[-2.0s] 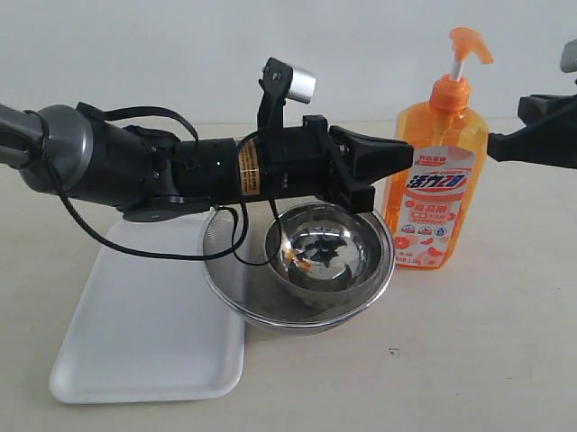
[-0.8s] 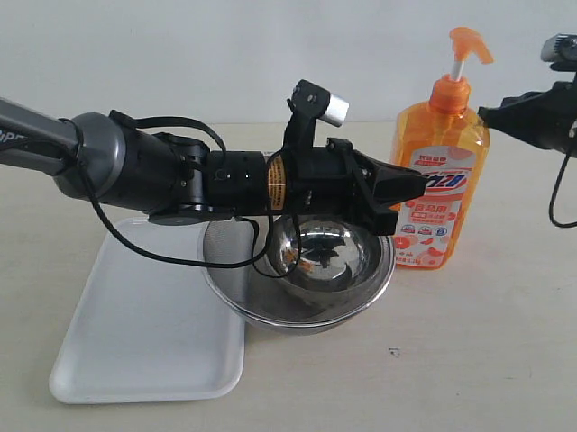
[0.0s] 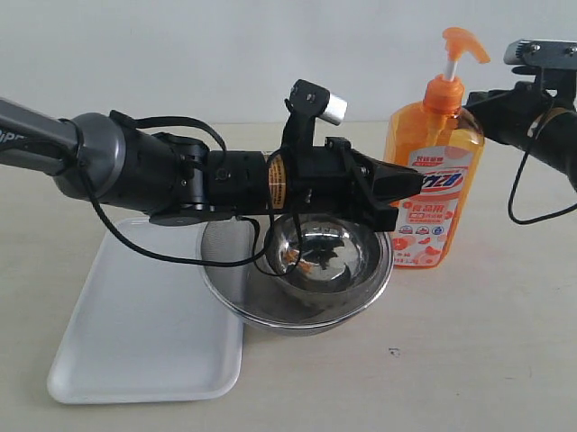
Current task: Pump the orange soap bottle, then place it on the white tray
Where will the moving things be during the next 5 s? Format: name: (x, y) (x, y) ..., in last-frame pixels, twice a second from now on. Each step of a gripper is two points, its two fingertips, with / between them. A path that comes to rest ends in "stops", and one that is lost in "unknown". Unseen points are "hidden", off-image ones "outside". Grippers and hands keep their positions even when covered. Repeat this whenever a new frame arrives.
orange soap pump bottle: (433, 167) (434, 168) (440, 176) (445, 185) stops
robot's left gripper: (421, 181)/(424, 182) (406, 179)/(409, 180) (405, 178)/(408, 180) (406, 176)/(409, 178) (366, 131)/(369, 132) (255, 140)/(257, 143) (223, 173)/(225, 176) stops
robot's right gripper: (473, 100)/(473, 100) (463, 115)/(463, 115) (478, 118)/(478, 118) (532, 109)/(532, 109) outside (570, 186)/(570, 186) (552, 187)/(552, 187) (524, 185)/outside (473, 183)/(554, 169) (420, 202)/(496, 181) (403, 202)/(474, 184)

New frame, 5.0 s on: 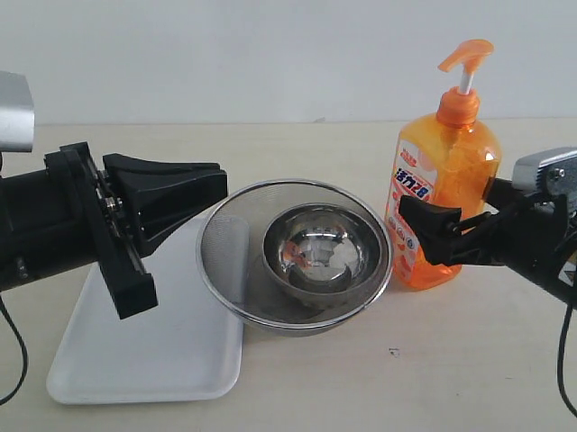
orange soap pump bottle: (444, 184) (444, 184) (445, 182) (449, 179) (447, 184) (441, 187) (444, 192) (438, 198) stops
robot's left gripper: (222, 174)/(225, 177) (223, 174)/(225, 177) (223, 175)/(225, 178) (223, 175)/(225, 178) (223, 176)/(226, 179) (221, 186)/(224, 189) (221, 186)/(224, 189) (222, 183)/(225, 187) (265, 115)/(267, 118) (385, 114)/(388, 115) (382, 103)/(385, 105)
robot's right gripper: (403, 202)/(474, 184) (394, 192)/(461, 176) (397, 182)/(454, 169) (405, 179)/(451, 169) (398, 191)/(447, 172) (405, 189)/(459, 170) (400, 200)/(453, 173) (402, 209)/(455, 176) stops

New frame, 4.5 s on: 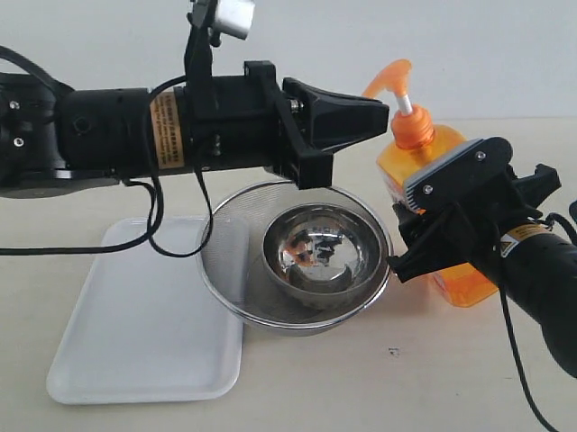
robot's left gripper: (385, 114)/(388, 115) (382, 103)/(385, 105) (371, 107)/(374, 109) (365, 37)/(369, 40) (358, 39)/(361, 42) (373, 29)/(376, 31) (391, 51)/(395, 52) (393, 65)/(396, 67) (400, 73)/(404, 74) (399, 80)/(402, 81) (411, 89)/(414, 90)

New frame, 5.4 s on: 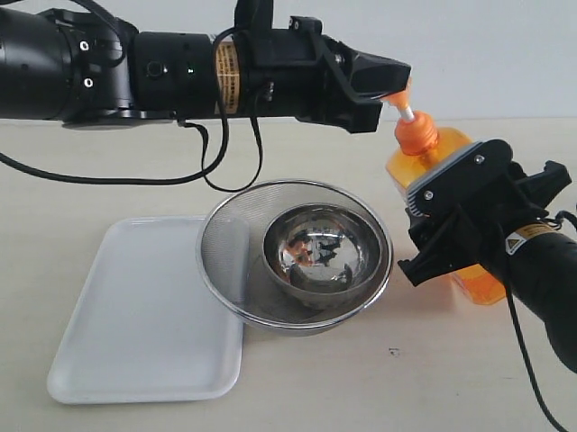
robot's left gripper: (407, 83)/(410, 85) (383, 40)/(387, 42) (382, 70)/(385, 72) (394, 59)/(397, 61) (399, 67)/(402, 69) (401, 72)/(404, 74) (404, 81)/(407, 82) (408, 84)/(411, 85) (406, 88)/(410, 89) (396, 31)/(399, 33) outside

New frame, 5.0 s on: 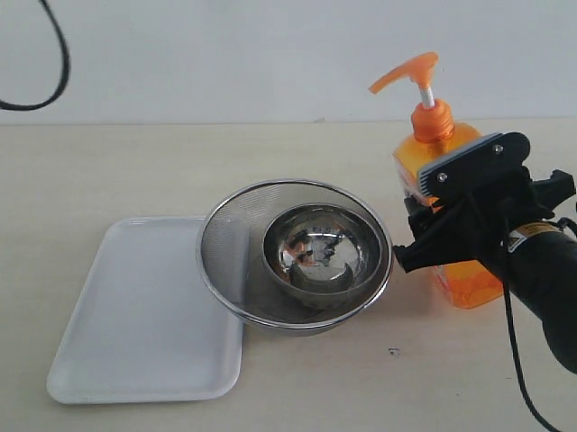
orange soap pump bottle: (448, 197) (473, 196) (471, 196) (471, 200) (472, 203) (471, 205) (472, 206) (467, 203) stops
robot's left gripper: outside outside (59, 127)/(63, 130) outside stops
robot's right gripper: (410, 206)/(466, 178) (433, 196)/(495, 189) (435, 197)/(497, 197) (425, 202)/(487, 198) (432, 206)/(494, 201) (423, 228)/(492, 221) (423, 235)/(492, 230) (416, 219)/(484, 215) (415, 200)/(484, 193) (415, 195)/(485, 187) (421, 192)/(482, 185)

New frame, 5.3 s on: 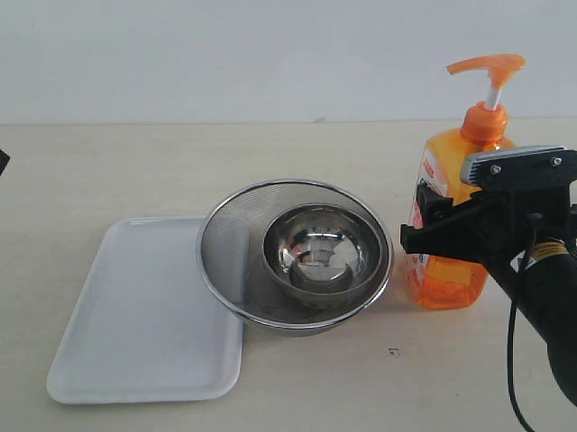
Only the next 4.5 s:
orange soap pump bottle: (464, 200) (467, 197) (457, 160) (444, 114) (375, 73) (265, 31) (174, 51) (110, 99) (102, 160) (116, 192)
robot's right gripper: (422, 192)/(483, 184) (424, 190)/(485, 183) (427, 173)/(490, 167) (416, 113)/(482, 104) (334, 60)/(401, 41) outside (107, 16)/outside (63, 94)/(135, 67) (61, 188)/(125, 157) (81, 201)/(141, 173)

